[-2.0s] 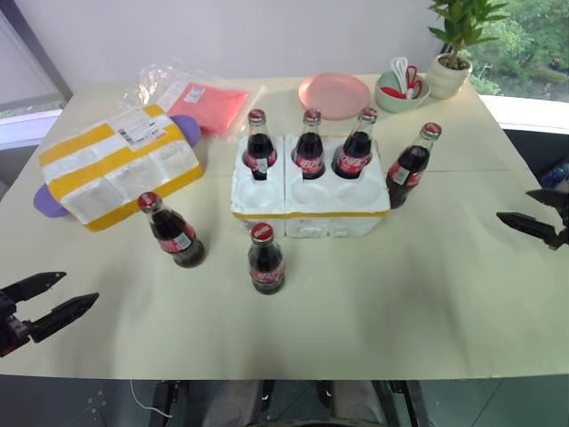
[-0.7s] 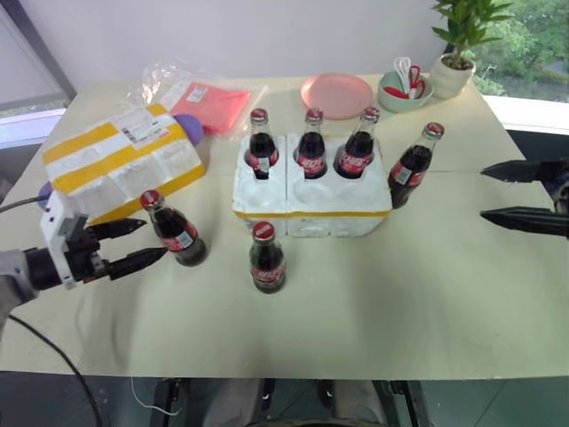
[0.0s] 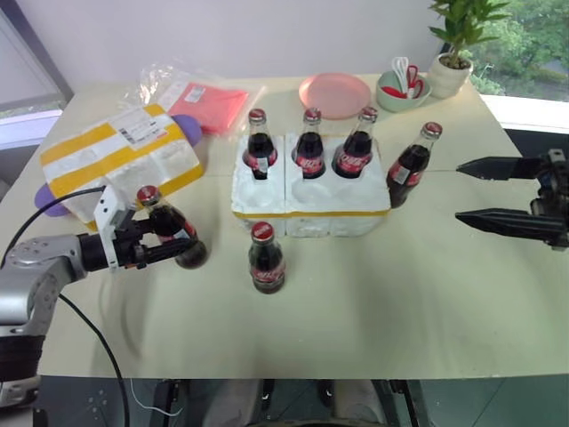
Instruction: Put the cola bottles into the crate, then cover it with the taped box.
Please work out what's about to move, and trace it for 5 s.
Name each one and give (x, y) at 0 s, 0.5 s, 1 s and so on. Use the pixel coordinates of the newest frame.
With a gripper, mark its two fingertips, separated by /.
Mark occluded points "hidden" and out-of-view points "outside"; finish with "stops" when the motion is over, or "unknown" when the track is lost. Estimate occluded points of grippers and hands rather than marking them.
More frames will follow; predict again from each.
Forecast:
glass cola bottle: (175, 230) (172, 138) (243, 158) (254, 174) (254, 176) (258, 176) (255, 176) (254, 176) (252, 176) (247, 177) (248, 177)
glass cola bottle: (266, 260) (266, 260) (266, 260) (267, 256) (267, 256) (267, 256) (267, 256) (268, 256) (321, 141) (308, 158) (301, 174)
glass cola bottle: (409, 167) (409, 167) (409, 167) (409, 167) (405, 165) (408, 166) (405, 165) (403, 165) (400, 165) (396, 163) (395, 163)
white foam box with yellow tape: (122, 165) (122, 165) (119, 165) (122, 164) (119, 164) (124, 163) (121, 163) (118, 163) (116, 165) (108, 167) (110, 166)
left gripper: (174, 219)/(197, 240) (182, 140)/(205, 163) (250, 157)/(264, 182) (261, 169)/(272, 200) (209, 142)/(216, 179) (197, 210)/(197, 254) (198, 208)/(198, 254) (199, 198)/(201, 243) (208, 191)/(211, 234) (211, 190)/(213, 233) (214, 185)/(216, 229)
right gripper: (456, 169)/(455, 214) (446, 184)/(441, 226) (451, 197)/(437, 237) (437, 194)/(422, 233) (373, 196)/(369, 244) (295, 239)/(297, 286) (264, 234)/(260, 277) (260, 242)/(251, 272) (313, 135)/(294, 161) (301, 149)/(289, 172) (339, 165)/(322, 190)

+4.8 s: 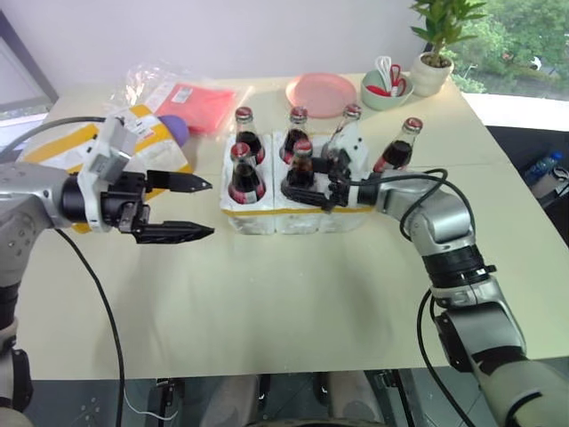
glass cola bottle: (245, 177) (251, 176) (249, 177) (244, 177) (241, 177) (242, 177) (246, 177) (246, 178) (252, 177) (257, 176) (258, 176)
glass cola bottle: (300, 174) (304, 173) (303, 173) (299, 173) (296, 173) (297, 173) (300, 173) (300, 173) (306, 174) (311, 174) (312, 174)
glass cola bottle: (393, 163) (399, 164) (397, 162) (395, 160) (440, 105) (388, 141) (355, 169) (350, 174) (355, 175) (360, 175) (361, 175)
white foam box with yellow tape: (107, 167) (115, 165) (112, 166) (107, 167) (103, 168) (104, 168) (107, 167) (107, 168) (115, 165) (121, 163) (116, 136)
left gripper: (212, 186)/(214, 230) (216, 183)/(218, 226) (217, 183)/(220, 225) (218, 181)/(220, 223) (220, 180)/(223, 222) (220, 180)/(224, 222) (216, 179)/(221, 222) (120, 207)/(140, 229) (39, 221)/(57, 230) (43, 202)/(51, 215) (46, 166)/(53, 180)
right gripper: (294, 163)/(284, 190) (406, 169)/(379, 189) (406, 165)/(377, 180) (395, 162)/(372, 173) (428, 107)/(405, 120) (378, 147)/(354, 163) (350, 172)/(330, 194) (422, 160)/(406, 188) (458, 156)/(445, 191) (466, 157)/(455, 200) (477, 156)/(465, 201)

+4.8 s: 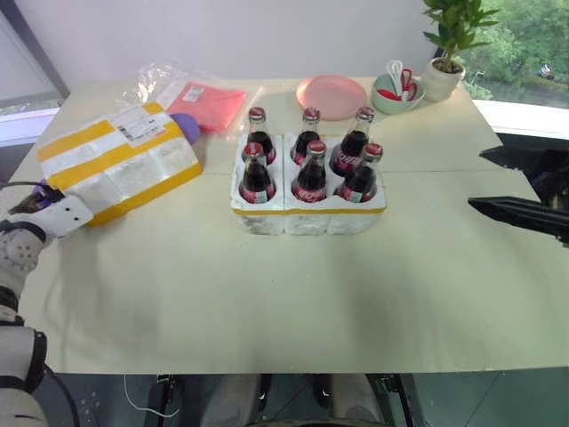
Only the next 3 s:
white foam box with yellow tape: (121, 163) (109, 97) (133, 48) (302, 64) (309, 130) (306, 148) (304, 149)
left gripper: (55, 191)/(62, 205) (31, 128)/(40, 144) (41, 77)/(50, 95) (182, 71)/(186, 88) (208, 118)/(210, 132) (156, 156)/(162, 180) (113, 169)/(124, 201)
right gripper: (478, 154)/(468, 200) (475, 160)/(462, 202) (473, 165)/(456, 204) (471, 167)/(453, 203) (473, 168)/(453, 202) (472, 174)/(454, 209) (469, 177)/(454, 214)

